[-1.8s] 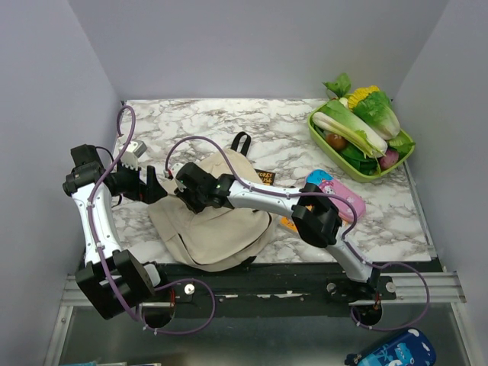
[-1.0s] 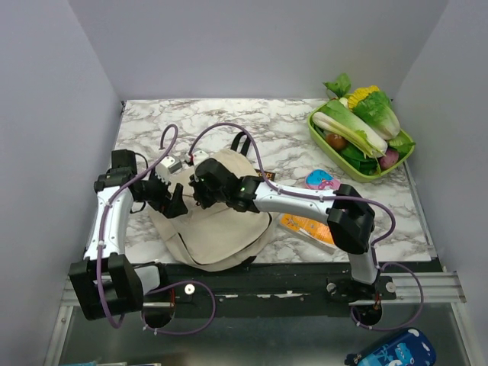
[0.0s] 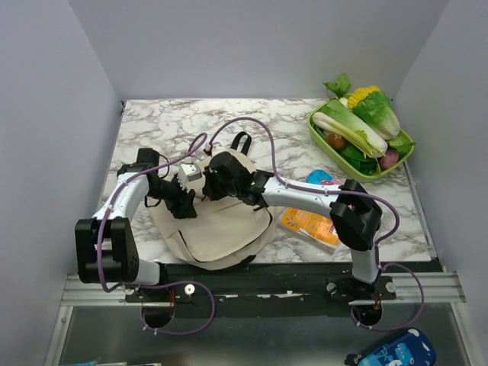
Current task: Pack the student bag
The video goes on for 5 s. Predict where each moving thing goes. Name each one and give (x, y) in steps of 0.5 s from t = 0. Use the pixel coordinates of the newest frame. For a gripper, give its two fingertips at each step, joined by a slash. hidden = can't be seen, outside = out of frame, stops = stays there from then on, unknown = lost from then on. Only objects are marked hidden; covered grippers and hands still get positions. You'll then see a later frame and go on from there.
beige backpack: (212, 210) (212, 210) (212, 209) (213, 208) (213, 209) (213, 209) (214, 209) (216, 205) (215, 200) (214, 191) (213, 191)
robot's left gripper: (191, 202)/(197, 215) (195, 210)/(195, 210) (194, 211)/(194, 211) (193, 210)/(193, 210) (197, 184)/(201, 192) (225, 184)/(230, 193) (232, 192)/(232, 192) (232, 181)/(232, 181) (229, 171)/(229, 171) (225, 163)/(225, 163) (227, 165)/(227, 165)
robot's right gripper: (205, 190)/(205, 190) (206, 189)/(206, 189) (226, 181)/(226, 181) (249, 172)/(249, 172) (249, 176)/(265, 174) (246, 201)/(258, 195) (247, 206)/(257, 201) (250, 204)/(253, 203) (254, 188)/(254, 188) (260, 190)/(260, 190) (259, 202)/(259, 202)

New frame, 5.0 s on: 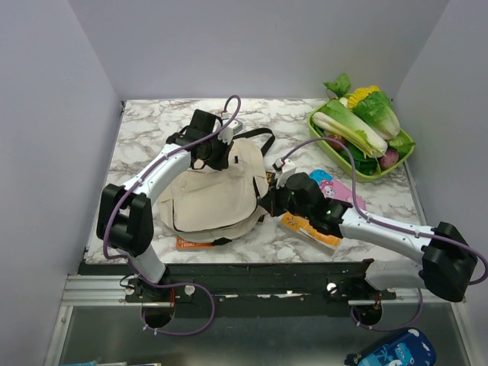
robot's left gripper: (227, 165)/(227, 165) (227, 167)/(227, 167) (222, 160)/(231, 167) (242, 176)/(249, 197) (249, 203)/(243, 230) (258, 201)/(253, 226) (260, 207)/(255, 225) (260, 213)/(258, 221) (259, 218)/(259, 218) stops
robot's right gripper: (258, 202)/(258, 202) (253, 222)/(253, 222) (245, 226)/(259, 218) (284, 190)/(299, 191) (283, 199)/(298, 202) (282, 198)/(297, 201) (282, 198)/(296, 201) (278, 200)/(291, 204) (267, 201)/(281, 205) (249, 197)/(262, 202) (253, 200)/(253, 200)

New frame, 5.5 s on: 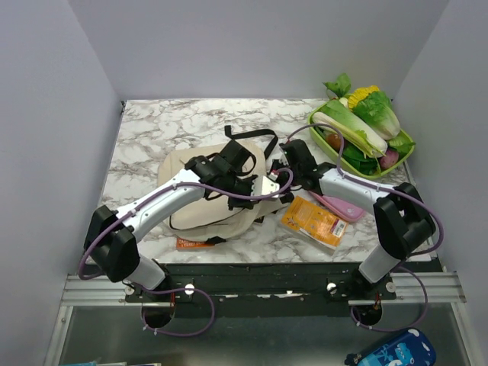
beige backpack: (213, 191) (213, 188) (218, 185) (223, 182) (221, 185) stops
robot's left gripper: (253, 208)/(253, 208) (243, 220)/(243, 220) (205, 223)/(205, 223) (194, 225)/(194, 225) (193, 222)/(193, 222) (194, 219)/(194, 221) (214, 196)/(219, 222) (226, 195)/(232, 219) (228, 206)/(230, 221) (230, 210)/(230, 211) (228, 198)/(228, 198)
robot's right gripper: (260, 190)/(260, 190) (263, 184)/(263, 184) (268, 178)/(268, 178) (270, 168)/(278, 170) (244, 186)/(258, 186) (235, 209)/(252, 210) (238, 202)/(256, 203) (256, 203)/(274, 205) (257, 203)/(275, 205) (259, 207)/(276, 209) (260, 209)/(277, 210)

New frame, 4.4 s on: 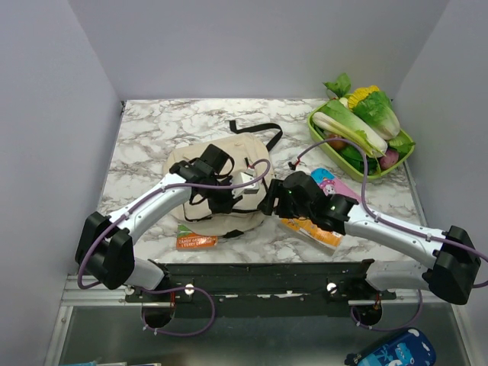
beige backpack: (220, 185) (220, 185) (219, 184) (207, 174) (201, 172) stops
black and blue book: hidden hidden (251, 196) (251, 196) (251, 196) (250, 196) (249, 196) (247, 196) (240, 198) (232, 201) (226, 209)
robot's left gripper: (230, 209)/(230, 212) (229, 204)/(229, 204) (224, 184)/(224, 184) (192, 145)/(192, 145) (182, 151)/(182, 151) (184, 160)/(184, 160) (187, 164)/(187, 164) stops
robot's right gripper: (259, 206)/(276, 208) (260, 209)/(276, 211) (251, 205)/(267, 205) (231, 194)/(246, 193) (262, 173)/(281, 176) (263, 185)/(281, 188) (255, 181)/(270, 185) (256, 180)/(271, 184) (256, 182)/(265, 185) (243, 183)/(250, 185) (242, 196)/(248, 198)

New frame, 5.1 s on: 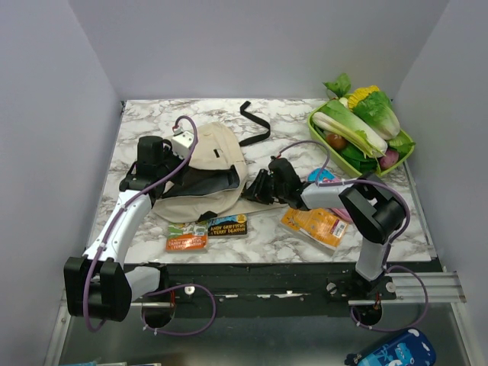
beige backpack: (199, 174) (196, 172) (191, 171) (192, 172) (192, 172) (192, 170) (192, 169) (190, 167) stops
orange and green book: (188, 226) (180, 228) (172, 230) stops
black and blue book: (225, 210) (217, 215) (209, 218) (210, 219) (210, 219) (210, 219) (220, 216) (231, 213) stops
robot's left gripper: (188, 167)/(188, 167) (188, 167)/(188, 167) (188, 171)/(188, 171) (188, 169)/(188, 169) (187, 159)/(187, 159) (182, 154)/(182, 154) (173, 142)/(173, 142) (172, 137)/(172, 137) stops
robot's right gripper: (242, 196)/(246, 198) (233, 198)/(237, 200) (229, 204)/(229, 204) (243, 182)/(243, 182) (200, 217)/(212, 211) (194, 237)/(202, 230) (227, 218)/(231, 217) (213, 217)/(227, 210) (180, 240)/(190, 227) (167, 245)/(175, 230) (185, 236)/(191, 228)

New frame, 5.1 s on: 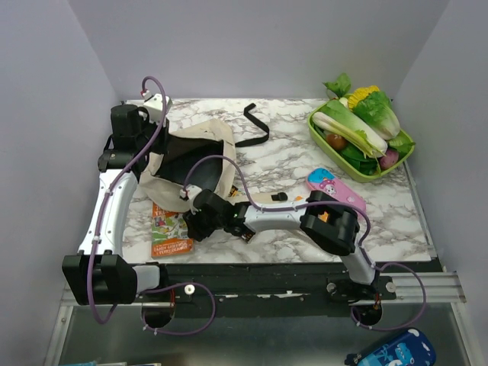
beige backpack: (188, 166) (184, 164) (181, 165) (176, 167) (181, 173) stops
orange and green book: (172, 230) (186, 231) (216, 222) (234, 214) (229, 223) (229, 223) (228, 223) (223, 222) (217, 220) (213, 218) (211, 217)
black and blue book: (231, 213) (232, 212) (255, 194) (265, 188) stops
robot's left gripper: (169, 136)/(169, 136) (159, 129)/(159, 129) (156, 134)/(156, 134) (152, 135)/(152, 135) (177, 168)/(177, 168) (178, 175)/(178, 175) (182, 179)/(182, 179) stops
robot's right gripper: (191, 235)/(198, 229) (210, 225)/(215, 223) (242, 207)/(245, 206) (258, 210)/(260, 210) (262, 228)/(267, 227) (250, 226)/(261, 224) (242, 226)/(253, 225) (238, 227)/(247, 227) (233, 229)/(239, 229) (222, 224)/(227, 225) (222, 230)/(229, 232)

